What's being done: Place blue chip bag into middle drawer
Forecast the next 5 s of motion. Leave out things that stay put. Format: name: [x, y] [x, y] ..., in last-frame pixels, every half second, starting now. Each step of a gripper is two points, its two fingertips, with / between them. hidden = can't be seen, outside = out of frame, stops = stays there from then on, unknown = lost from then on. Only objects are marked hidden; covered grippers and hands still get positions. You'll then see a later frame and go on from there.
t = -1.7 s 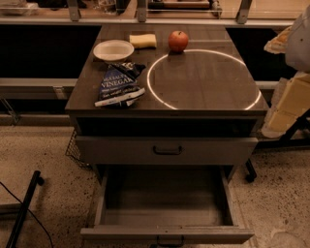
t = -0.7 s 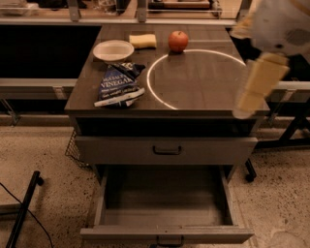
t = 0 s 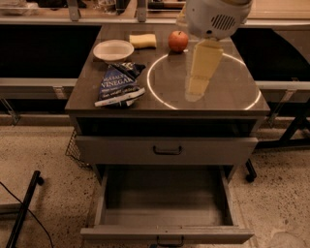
robot gripper with yellow fingers: [193, 98]/[178, 22] [185, 97]/[174, 21] [173, 97]/[165, 27] [148, 103]/[143, 42] [133, 107]/[132, 54] [126, 109]/[127, 67] [126, 109]/[127, 85] [126, 109]/[127, 89] stops

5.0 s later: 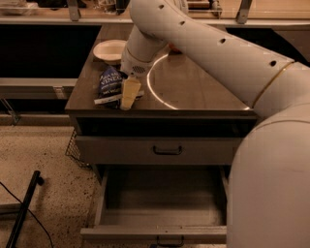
blue chip bag: [118, 87] [122, 87] [126, 88] [133, 84] [146, 76] [168, 77] [197, 85] [217, 97] [227, 125] [233, 144] [234, 147]
robot gripper with yellow fingers: [125, 108]/[126, 89] [129, 106]/[129, 87] [133, 104]/[132, 85] [140, 99]/[139, 80] [157, 94]/[155, 71] [180, 97]/[178, 72] [205, 108]/[205, 81] [222, 121]/[224, 95] [231, 147]/[234, 123] [237, 166]/[240, 143] [237, 169]/[241, 147]

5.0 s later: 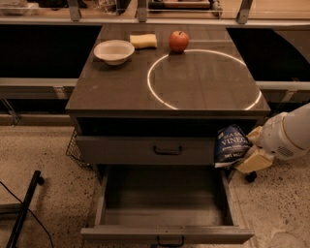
blue chip bag: [234, 147] [234, 165] [229, 174] [222, 179] [215, 186] [211, 192] [209, 194] [207, 195] [204, 197] [203, 208] [203, 208]
robot gripper with yellow fingers: [237, 169]/[241, 147] [239, 185]/[241, 162] [235, 193]/[236, 169] [229, 197]/[228, 172] [223, 202]/[220, 177] [220, 207]/[215, 180] [217, 209]/[213, 182] [215, 209]/[212, 182] [213, 207]/[209, 178] [236, 214]/[233, 163] [259, 210]/[260, 158]

